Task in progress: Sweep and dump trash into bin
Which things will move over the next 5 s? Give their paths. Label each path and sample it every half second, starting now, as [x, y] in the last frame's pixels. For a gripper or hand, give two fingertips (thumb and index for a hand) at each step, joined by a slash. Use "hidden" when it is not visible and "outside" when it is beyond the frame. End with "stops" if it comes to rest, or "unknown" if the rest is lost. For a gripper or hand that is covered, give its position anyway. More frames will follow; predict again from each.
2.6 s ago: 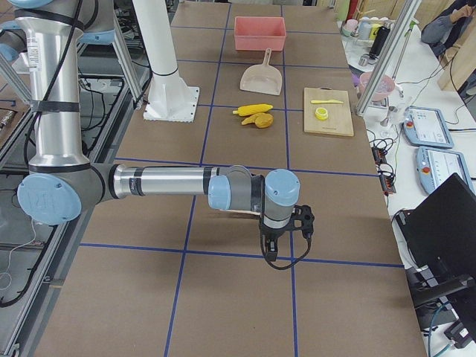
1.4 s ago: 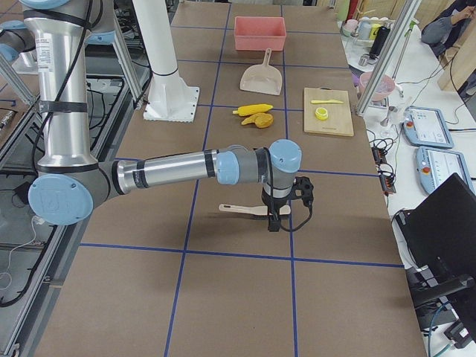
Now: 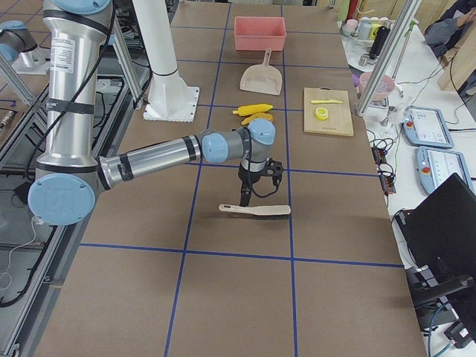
beige hand brush with black bristles: [255, 211] [255, 211] [255, 211] [255, 211] [256, 212] [257, 213] [259, 211] [264, 200] [264, 189] [271, 168] [275, 156]
robot's left gripper: outside outside/[281, 0] [286, 4]/[279, 10] [286, 19]/[276, 25] [280, 38]/[267, 43] [279, 48]/[264, 50] [275, 53]/[261, 54] [271, 60]/[257, 60] [272, 62]/[258, 63] [269, 65]/[261, 65] [268, 64]/[262, 64]
robot's right gripper: [244, 187]/[242, 206] [233, 199]/[229, 218] [238, 198]/[233, 217] [235, 196]/[231, 214] [229, 200]/[226, 218] [226, 209]/[226, 215] [231, 207]/[231, 214] [236, 193]/[236, 199] [236, 186]/[237, 192] [242, 168]/[244, 174] [248, 154]/[250, 160]

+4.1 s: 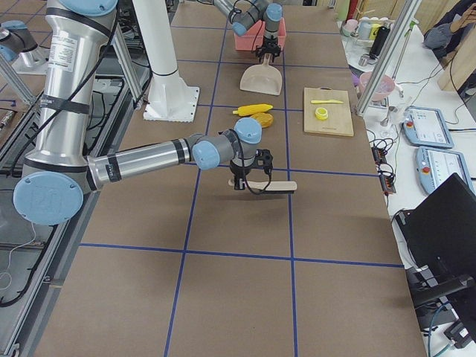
beige hand brush with black bristles: [264, 187] [273, 162] [275, 155] [277, 150] [275, 150] [274, 149] [273, 142] [272, 136] [266, 130] [260, 125] [254, 122]
beige dustpan: [262, 77] [269, 77] [270, 77] [271, 78] [267, 82] [263, 86] [260, 88] stops
robot's left gripper: [272, 63]/[259, 63] [269, 64]/[261, 64] [268, 64]/[263, 64] [271, 64]/[266, 64] [270, 67]/[265, 67] [264, 72]/[259, 71] [260, 76]/[255, 75] stops
robot's right gripper: [236, 182]/[237, 188] [245, 162]/[247, 168] [249, 153]/[251, 158] [250, 151]/[252, 156] [250, 152]/[252, 158] [248, 151]/[250, 156] [246, 143]/[247, 149] [245, 132]/[246, 138] [239, 118]/[239, 124] [231, 119]/[231, 125] [226, 118]/[226, 123]

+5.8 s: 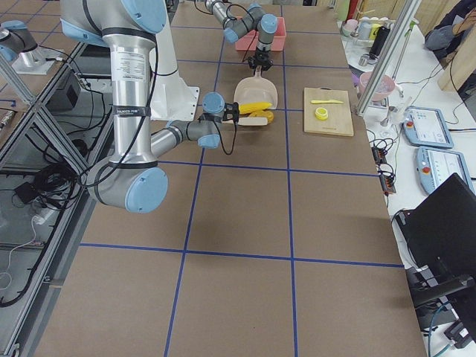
beige hand brush with black bristles: [245, 121] [242, 117] [238, 111] [242, 100] [251, 100] [260, 100] [266, 101] [261, 108] [255, 114] [253, 111] [252, 104]
yellow corn cob: [252, 108] [251, 104] [250, 100] [249, 92] stops
tan ginger root: [257, 115] [257, 111] [258, 107] [261, 96] hidden hidden hidden hidden [260, 98] [262, 97] [263, 94]
orange-brown potato: [266, 118] [266, 116] [266, 115] [266, 115] [266, 115] [266, 115] [266, 115] [265, 113] [264, 111] [266, 106] [268, 101]
robot's right gripper: [217, 119]/[217, 124] [212, 116]/[213, 122] [210, 109]/[210, 114] [213, 97]/[213, 102] [215, 87]/[215, 92] [227, 86]/[227, 91] [239, 101]/[239, 106] [238, 116]/[238, 121] [228, 115]/[228, 120] [224, 105]/[224, 110] [223, 97]/[223, 101]

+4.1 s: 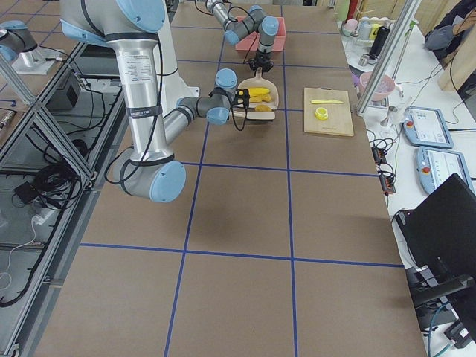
beige hand brush with black bristles: [254, 116] [253, 109] [252, 102] [253, 97] [260, 96] [266, 112] [271, 139] [274, 160] [271, 170] [264, 174] hidden
beige dustpan: [257, 91] [258, 91] [258, 91] [259, 91] [260, 90] [266, 88] [273, 87] [283, 79] [292, 58] [301, 29] [293, 16]
yellow corn cob: [254, 92] [253, 91] [253, 91] [253, 90] [255, 91] [259, 91] [265, 91] [273, 83] [283, 62] [293, 35] [284, 22]
tan ginger root: [260, 98] [262, 96] [264, 94] [265, 92] [267, 92] [271, 92] [278, 94] [286, 86] [296, 63] [304, 33] [295, 20]
orange-brown potato: [263, 110] [266, 105] [269, 100] [272, 95] [273, 91] [278, 89] [286, 88] [295, 77] [304, 54] [311, 24] [301, 11]
robot's left gripper: [260, 78]/[254, 77] [260, 78]/[254, 77] [260, 78]/[254, 77] [260, 78]/[255, 77] [262, 76]/[256, 75] [263, 76]/[258, 75] [269, 75]/[263, 75] [274, 72]/[268, 73] [285, 49]/[279, 50] [290, 20]/[286, 23] [275, 12]/[270, 14]
robot's right gripper: [226, 112]/[226, 117] [224, 103]/[224, 108] [224, 95]/[223, 100] [224, 90]/[224, 95] [230, 89]/[230, 93] [241, 104]/[242, 108] [242, 134]/[242, 139] [247, 154]/[247, 158] [244, 166]/[243, 171] [241, 168]/[240, 173] [241, 161]/[240, 173]

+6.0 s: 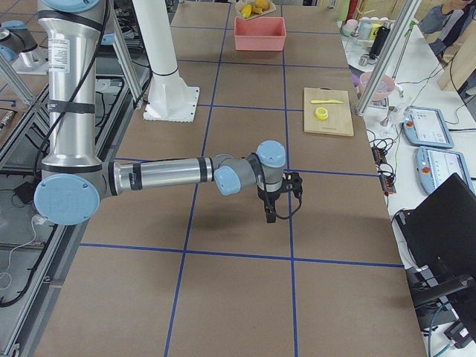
beige dustpan: [255, 7] [253, 7] [253, 8] [253, 9] [251, 7] [250, 6] [249, 5] [247, 3] [252, 2] [259, 1] [272, 1]
yellow corn cob: [247, 10] [246, 11] [246, 13] [246, 13] [244, 11] [244, 12] [246, 20] [249, 29] [247, 31] [244, 32] [243, 33]
tan ginger root: [257, 10] [256, 11] [255, 12] [255, 13] [253, 12] [253, 15] [259, 24] [264, 33] [266, 34] stops
orange-brown potato: [262, 4] [260, 4] [259, 4] [259, 5] [259, 5] [261, 9] [267, 20] [274, 31] stops
human hand: outside outside outside outside outside [462, 162]/[453, 157] [455, 167]/[446, 161] [447, 171]/[439, 165] outside outside outside
robot's left gripper: [240, 5]/[236, 6] [237, 4]/[233, 6] [237, 3]/[233, 5] [237, 2]/[233, 4] outside outside outside outside outside outside outside
robot's right gripper: [266, 200]/[269, 221] [259, 227]/[263, 251] [258, 234]/[262, 259] [259, 234]/[263, 259] [257, 233]/[260, 258] [249, 236]/[250, 262] [245, 239]/[245, 265] [244, 240]/[244, 266] [242, 240]/[242, 265] [240, 243]/[239, 268] [238, 247]/[236, 272]

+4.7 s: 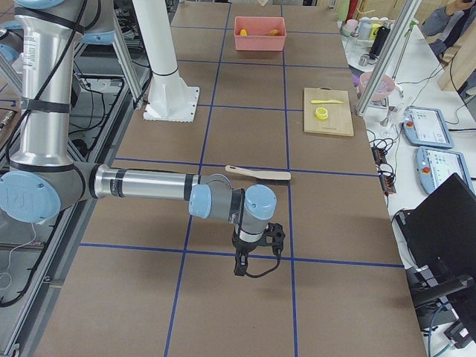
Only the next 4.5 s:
beige dustpan: [261, 1] [278, 1] [277, 18] [273, 37] [267, 57] [256, 77] [250, 79] [244, 82] [239, 85] [239, 85]
robot's left gripper: outside outside outside [270, 20]/[264, 21] [269, 43]/[263, 43] [259, 63]/[254, 63] [256, 65]/[250, 65] [246, 72]/[240, 71] [241, 73]/[236, 72] [241, 73]/[236, 72]
robot's right gripper: [239, 245]/[238, 271] [237, 248]/[236, 273] [238, 247]/[237, 273] [246, 243]/[246, 269] [260, 233]/[263, 258] [264, 231]/[267, 256] [266, 232]/[271, 256] [265, 226]/[269, 251] [260, 227]/[263, 252] [259, 228]/[262, 254]

